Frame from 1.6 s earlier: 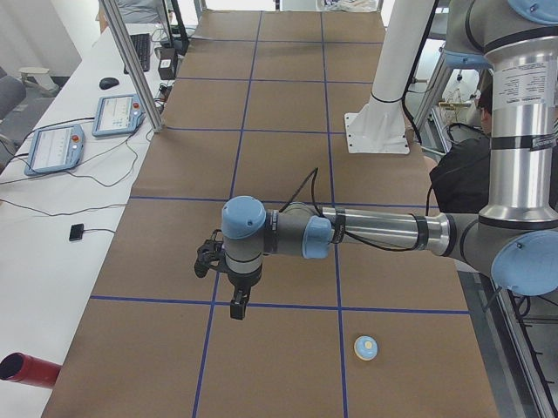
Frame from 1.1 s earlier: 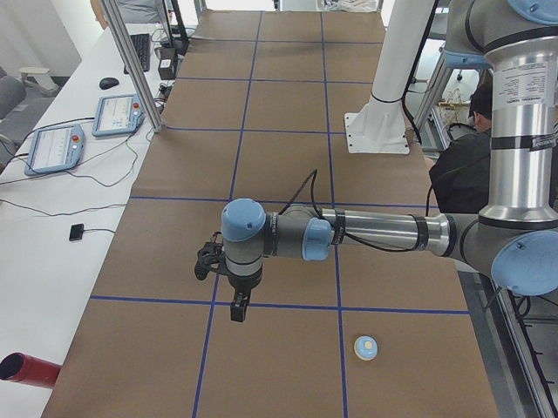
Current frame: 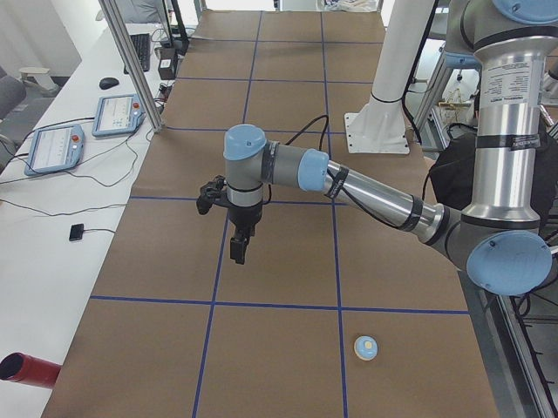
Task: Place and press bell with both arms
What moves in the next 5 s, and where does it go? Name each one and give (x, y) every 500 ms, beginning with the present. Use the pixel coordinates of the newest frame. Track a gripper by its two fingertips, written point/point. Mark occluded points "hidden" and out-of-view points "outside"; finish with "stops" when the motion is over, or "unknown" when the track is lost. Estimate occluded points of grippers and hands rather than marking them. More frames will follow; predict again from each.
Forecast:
robot's left gripper: (239, 265)/(250, 239) (262, 236)/(258, 214) (289, 232)/(271, 216) (313, 248)/(287, 239) (346, 274)/(315, 273) (360, 302)/(329, 305) (362, 330)/(332, 332) (366, 339)/(337, 341) (376, 334)/(347, 337) (380, 335)/(351, 339) (383, 342)/(353, 345)
robot's right gripper: (274, 11)/(271, 4) (273, 10)/(271, 3) (273, 10)/(271, 3) (273, 9)/(270, 2) (273, 9)/(270, 2) (267, 12)/(265, 5) (261, 16)/(258, 9) stops

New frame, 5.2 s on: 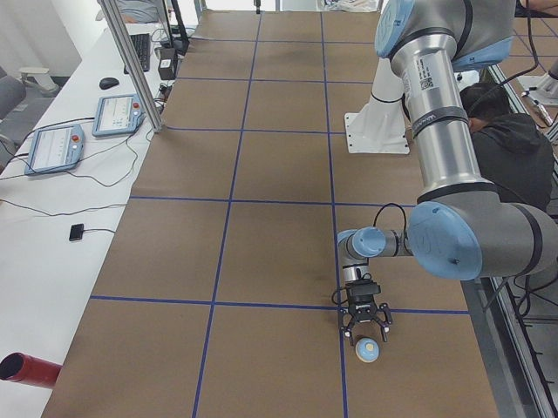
small blue bell with cream button: (367, 350) (367, 350) (368, 350) (371, 347) (376, 338) (381, 328) (332, 284) (278, 237) (238, 195) (239, 168) (240, 141)
robot's left gripper: (382, 344)/(353, 347) (383, 349)/(353, 352) (383, 351)/(354, 353) (382, 356)/(361, 358) (386, 357)/(365, 358) (391, 332)/(368, 333) (327, 290)/(308, 288) (261, 241)/(248, 235) (220, 184)/(216, 176) (212, 156)/(213, 145) (230, 135)/(232, 124)
robot's right gripper: (257, 17)/(254, 9) (257, 17)/(254, 10) (257, 17)/(254, 10) (256, 17)/(253, 9) (255, 16)/(252, 9) (255, 16)/(253, 9) (256, 17)/(253, 10) (256, 19)/(254, 12) (255, 18)/(253, 12) (248, 21)/(248, 15) (246, 26)/(246, 19)

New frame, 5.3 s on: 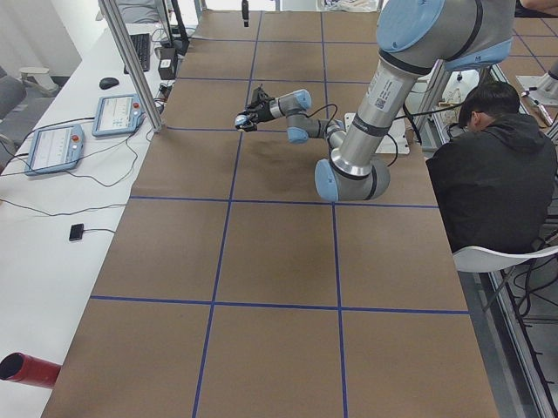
robot's left gripper: (236, 126)/(239, 116) (237, 125)/(239, 115) (236, 125)/(238, 116) (236, 129)/(239, 121) (238, 130)/(241, 121) (236, 122)/(239, 109) (219, 126)/(224, 112) (192, 149)/(200, 137) (182, 174)/(192, 160) (178, 210)/(191, 194) (185, 227)/(200, 210)
robot's right gripper: (245, 30)/(245, 23) (245, 31)/(245, 25) (245, 32)/(245, 25) (245, 32)/(245, 25) (245, 31)/(245, 25) (242, 32)/(242, 25) (238, 40)/(238, 34) (230, 62)/(230, 62) (226, 82)/(226, 82) (231, 101)/(231, 101) (237, 113)/(237, 113)

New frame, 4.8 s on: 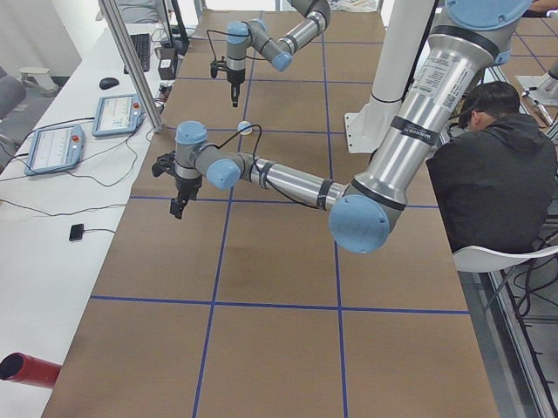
robot's left gripper: (181, 222)/(195, 205) (189, 231)/(204, 213) (189, 232)/(204, 214) (189, 232)/(204, 214) (189, 232)/(204, 214) (189, 233)/(204, 215) (194, 253)/(210, 234) (211, 270)/(226, 248) (219, 295)/(235, 268) (227, 309)/(242, 280) (240, 323)/(252, 291)
robot's right gripper: (236, 110)/(236, 110) (237, 119)/(237, 119) (237, 122)/(237, 122) (240, 124)/(240, 124) (240, 124)/(240, 124) (237, 113)/(237, 113) (242, 86)/(242, 85) (244, 56)/(243, 47) (253, 27)/(250, 19) (266, 14)/(264, 7) (273, 12)/(272, 5)

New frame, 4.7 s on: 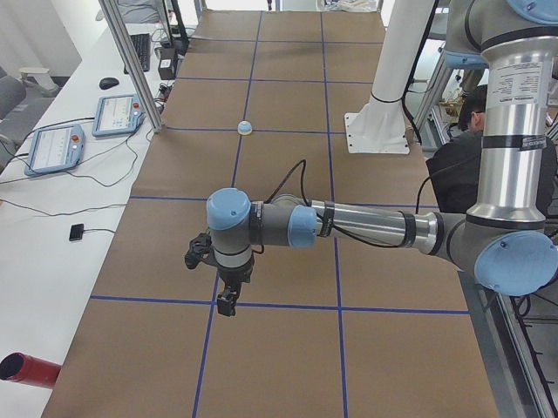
robot's left gripper: (231, 312)/(246, 283) (241, 324)/(252, 293) (244, 326)/(253, 294) (244, 320)/(253, 288) (244, 298)/(251, 267) (247, 302)/(252, 272) stops

